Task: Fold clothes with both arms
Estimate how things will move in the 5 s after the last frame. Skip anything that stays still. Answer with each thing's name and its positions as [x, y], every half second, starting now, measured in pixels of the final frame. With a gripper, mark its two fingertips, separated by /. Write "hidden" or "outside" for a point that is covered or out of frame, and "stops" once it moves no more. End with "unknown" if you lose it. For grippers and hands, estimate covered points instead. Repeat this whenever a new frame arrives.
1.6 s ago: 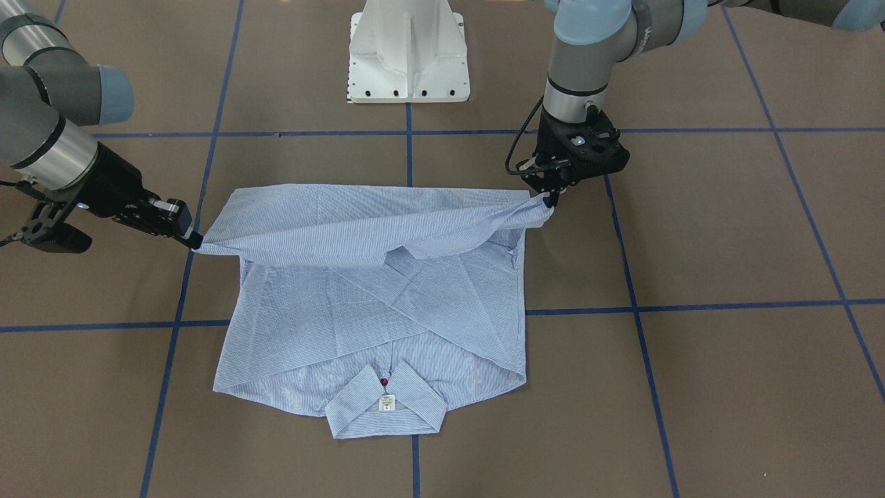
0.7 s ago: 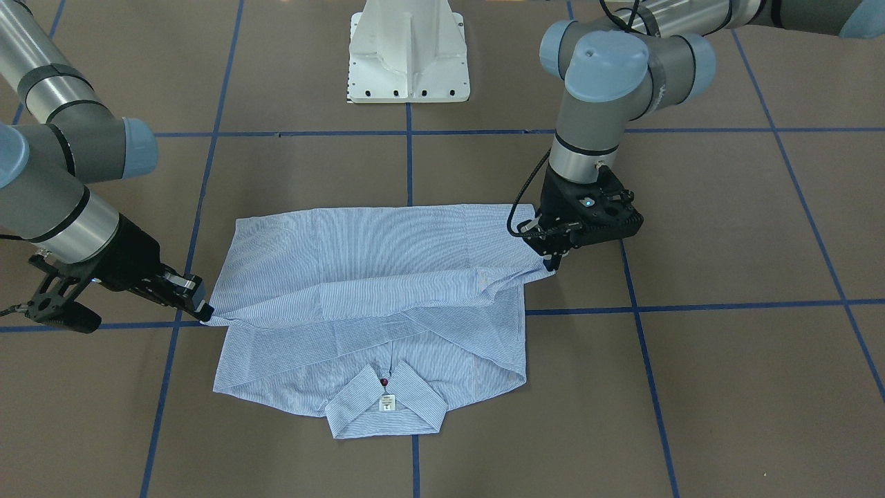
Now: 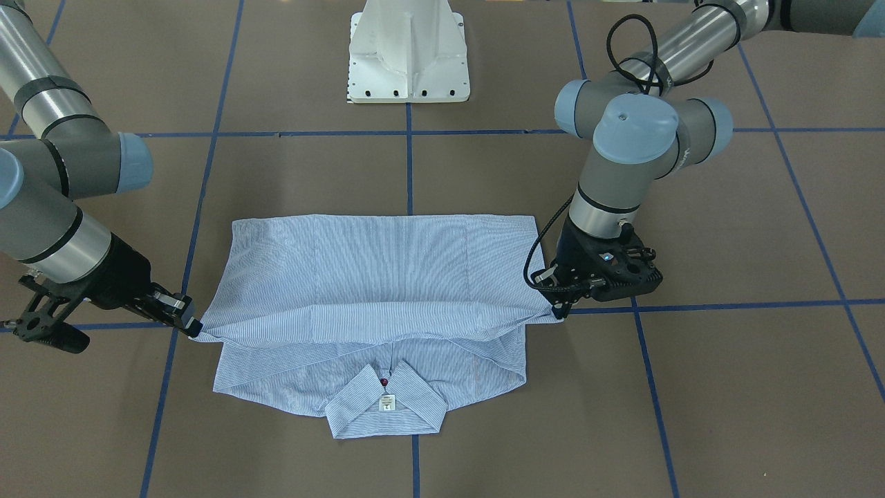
robot's left gripper: [558, 316]/[558, 316] [566, 340]/[565, 340] [570, 345]/[569, 345] [570, 347]/[569, 347] [572, 347]/[561, 349] [595, 339]/[548, 349] [578, 326]/[529, 335] [572, 321]/[522, 328] [573, 320]/[523, 328] [576, 321]/[526, 328] [581, 321]/[531, 329]
robot's right gripper: [198, 332]/[197, 332] [203, 352]/[202, 352] [204, 367]/[204, 367] [206, 369]/[205, 369] [213, 368]/[212, 367] [232, 369]/[192, 363] [248, 316]/[201, 315] [254, 279]/[211, 276] [255, 271]/[221, 268] [255, 263]/[221, 261] [254, 260]/[241, 259]

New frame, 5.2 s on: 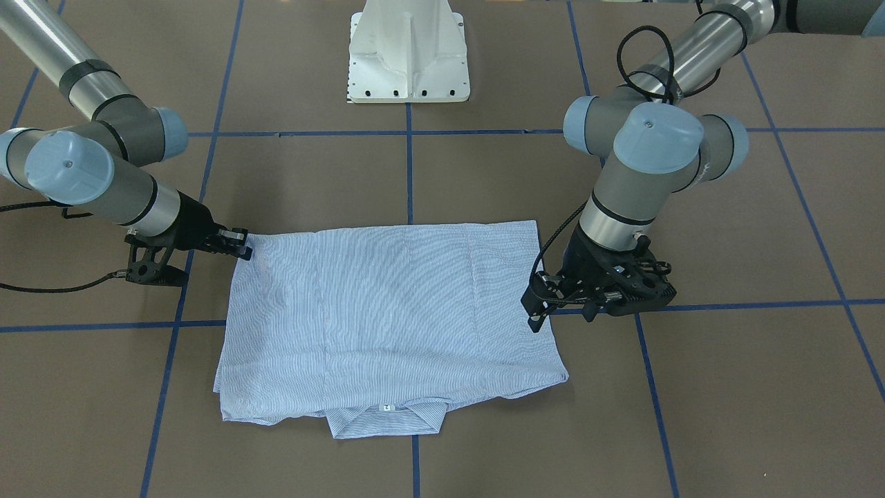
light blue striped shirt: [387, 324] [363, 290] [339, 257] [325, 232] [321, 215] [316, 197] stops
robot's left gripper: [583, 321]/[533, 329] [590, 318]/[540, 327] [594, 316]/[544, 324] [594, 315]/[545, 323] [592, 313]/[543, 321] [551, 271]/[503, 272] [490, 197]/[449, 203] [477, 187]/[441, 198] [475, 186]/[440, 197] [473, 182]/[440, 193] [465, 184]/[442, 192]
robot's right gripper: [250, 255]/[248, 255] [237, 206]/[236, 206] [237, 143]/[237, 143] [239, 69]/[238, 69] [252, 40]/[242, 44] [285, 108]/[247, 126] [270, 148]/[228, 167] stops

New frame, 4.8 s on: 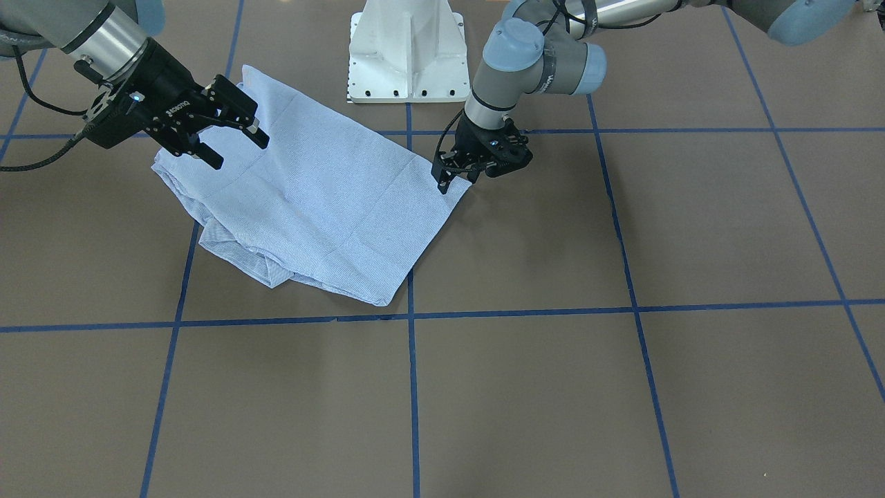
light blue striped shirt: [315, 194] [320, 196] [324, 197] [337, 212] [352, 230] [366, 251] [377, 274] [379, 284] [381, 293] stops
robot's left gripper: [468, 183]/[441, 192] [457, 186]/[446, 189] [458, 191]/[458, 191] [492, 231]/[491, 231] [496, 270]/[496, 270] [487, 312]/[487, 312] [485, 367]/[484, 367] [470, 388]/[470, 388] [473, 399]/[472, 399] [484, 396]/[459, 402] [522, 358]/[478, 369]
robot's right gripper: [266, 146]/[224, 166] [265, 147]/[223, 166] [264, 146]/[222, 165] [263, 146]/[221, 165] [262, 147]/[220, 165] [261, 148]/[219, 166] [255, 150]/[213, 168] [249, 152]/[207, 170] [248, 152]/[206, 169] [245, 154]/[203, 171] [240, 158]/[197, 174]

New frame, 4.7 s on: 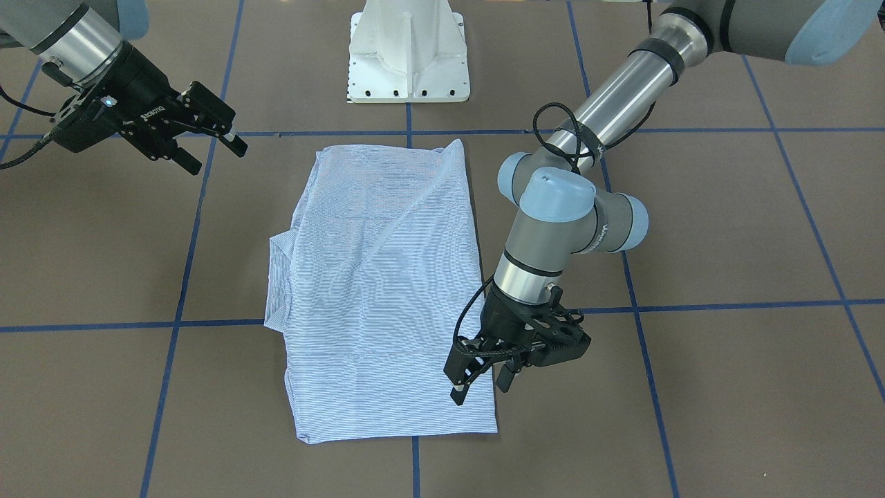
robot's left gripper: [494, 393]/[458, 402] [535, 330]/[492, 340] [522, 225]/[478, 232] [473, 146]/[435, 153] [473, 148]/[438, 157] [466, 146]/[436, 155] [456, 150]/[443, 153] [457, 154]/[448, 157] [455, 158]/[455, 159] stops
robot's right gripper: [244, 154]/[202, 171] [237, 160]/[194, 176] [242, 157]/[198, 171] [245, 150]/[201, 164] [246, 146]/[203, 160] [244, 148]/[200, 160] [236, 149]/[193, 161] [237, 150]/[193, 161] [268, 154]/[223, 158] [323, 158]/[278, 150] [338, 162]/[294, 152]

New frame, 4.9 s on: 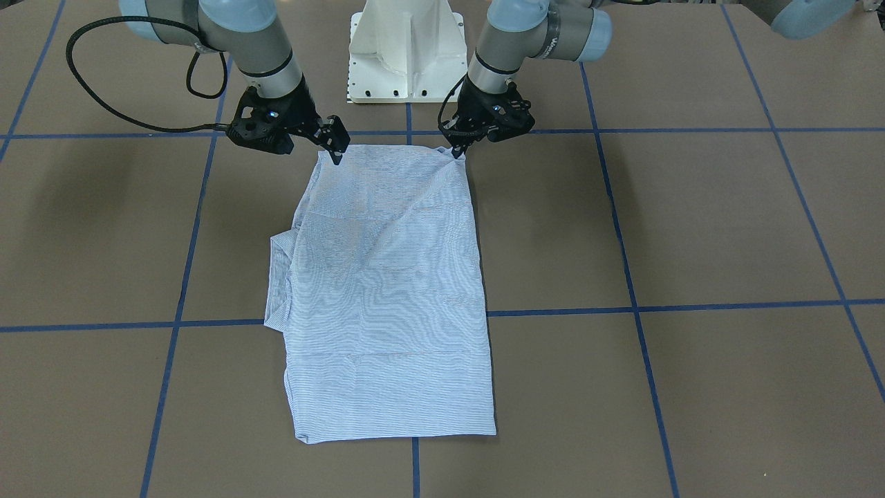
robot's right gripper: [337, 161]/[293, 152] [346, 158]/[305, 143] [349, 163]/[314, 144] [347, 161]/[313, 143] [343, 164]/[309, 145] [345, 165]/[311, 146] [346, 165]/[314, 148] [341, 165]/[322, 155] [341, 162]/[335, 159] [340, 165]/[334, 162] [353, 167]/[326, 154]

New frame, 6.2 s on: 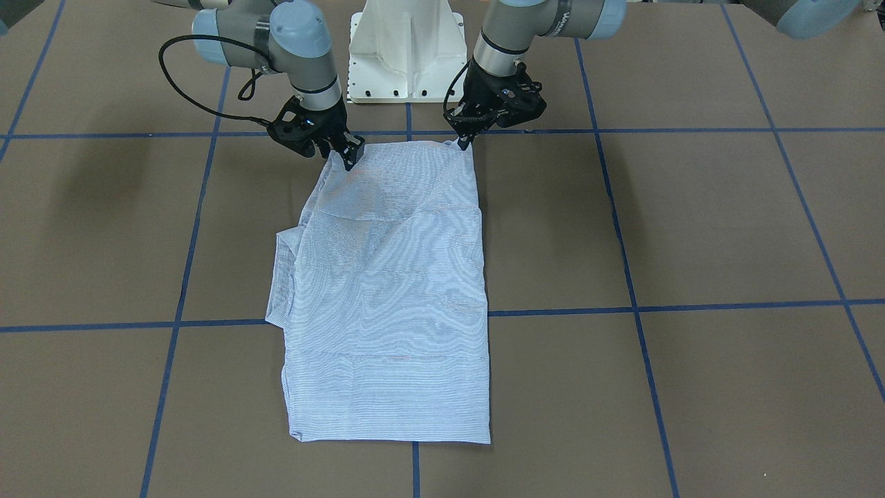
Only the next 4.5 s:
light blue striped shirt: [386, 297] [382, 286] [378, 275] [373, 263] [383, 231] [393, 199] [403, 166] [401, 191] [402, 211] [406, 226]
robot's left gripper: [462, 149]/[462, 149] [463, 148]/[462, 148] [462, 147]/[462, 147] [467, 137]/[467, 137] [469, 83]/[468, 83] [473, 38]/[473, 38] [479, 35]/[479, 35] [479, 90]/[479, 90] [487, 136]/[486, 136] [489, 186]/[489, 186]
robot's right gripper: [350, 168]/[328, 157] [341, 163]/[340, 162] [343, 150]/[342, 149] [334, 122]/[333, 122] [339, 89]/[338, 88] [340, 46]/[339, 45] [329, 67]/[327, 67] [323, 121]/[322, 121] [326, 172]/[325, 171] [336, 211]/[335, 210]

